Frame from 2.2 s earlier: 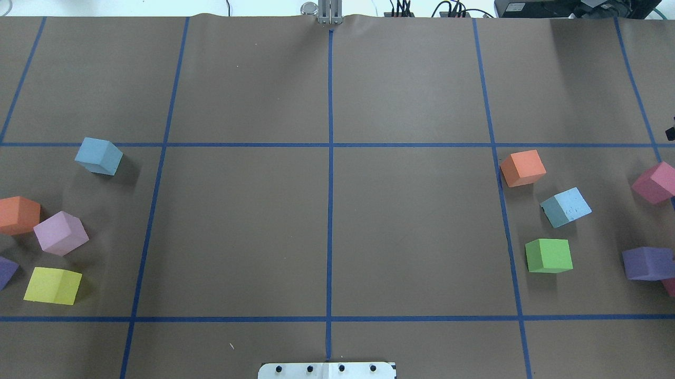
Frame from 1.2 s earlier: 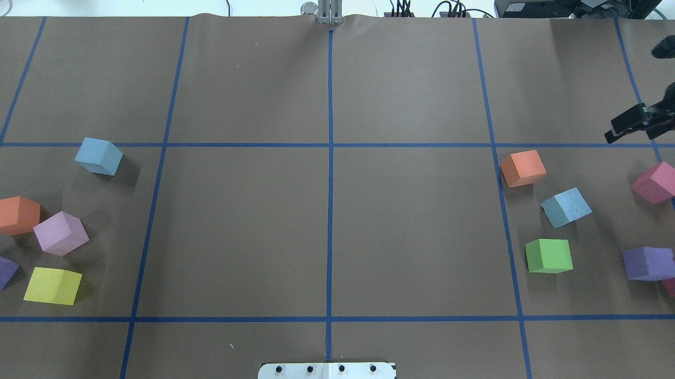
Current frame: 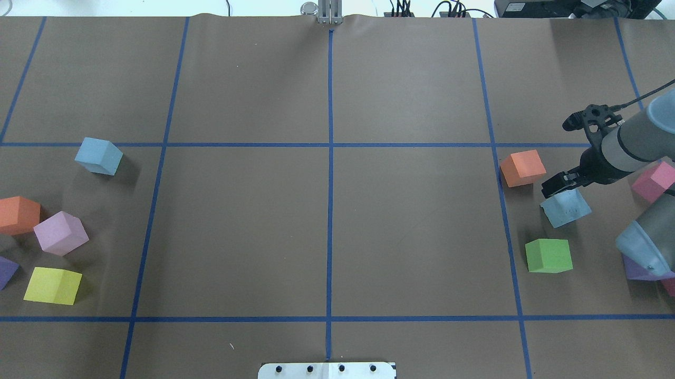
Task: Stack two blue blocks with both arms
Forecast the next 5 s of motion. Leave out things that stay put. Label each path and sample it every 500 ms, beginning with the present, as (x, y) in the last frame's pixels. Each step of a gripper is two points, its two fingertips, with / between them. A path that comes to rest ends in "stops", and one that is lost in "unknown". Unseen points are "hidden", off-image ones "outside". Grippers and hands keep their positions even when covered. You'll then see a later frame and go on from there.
light blue block: (565, 207) (565, 207) (564, 208) (562, 208) (552, 203) (506, 183) (441, 158) (400, 166) (366, 185) (333, 203) (332, 206)
robot's left gripper: outside outside outside outside outside outside (41, 130)/(80, 133) (76, 137)/(113, 141) (74, 142)/(109, 149) stops
robot's right gripper: (546, 194)/(580, 183) (550, 207)/(584, 194) (549, 213)/(582, 200) (552, 213)/(571, 205) (536, 203)/(555, 195) (487, 165)/(508, 160) (429, 151)/(452, 148) (377, 165)/(401, 164) (344, 193)/(367, 193) (323, 203)/(346, 204) (318, 207)/(347, 208)

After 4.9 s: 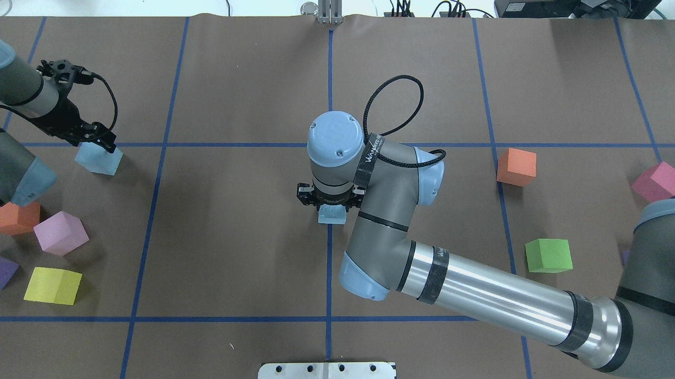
light blue block: (99, 156) (99, 156) (117, 148) (137, 140) (212, 141) (277, 174) (311, 198) (333, 201) (331, 197) stops
robot's left gripper: (77, 142)/(111, 149) (82, 148)/(111, 154) (88, 154)/(112, 159) (125, 140)/(147, 140) (204, 139)/(229, 134) (271, 176)/(296, 169) (306, 205)/(331, 198) (319, 204)/(343, 198) (317, 198)/(341, 193) (313, 197)/(343, 192) (297, 176)/(340, 169)
robot's right gripper: (321, 208)/(346, 209) (312, 192)/(352, 194) (330, 165)/(372, 169) (403, 147)/(444, 146) (494, 114)/(533, 110) (572, 92)/(610, 86) (660, 79)/outside outside stops

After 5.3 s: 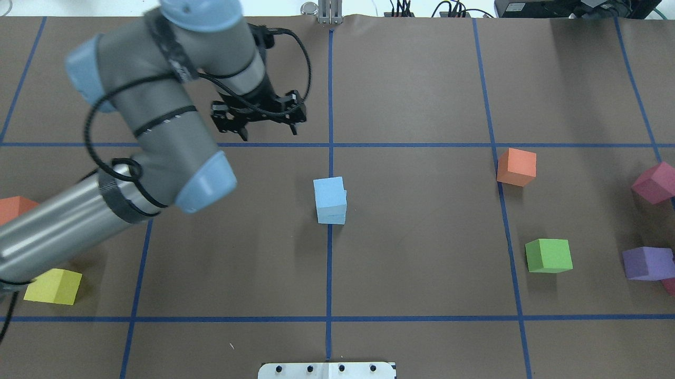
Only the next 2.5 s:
robot's left gripper: (243, 134)/(288, 129) (68, 70)/(114, 72) outside outside outside outside

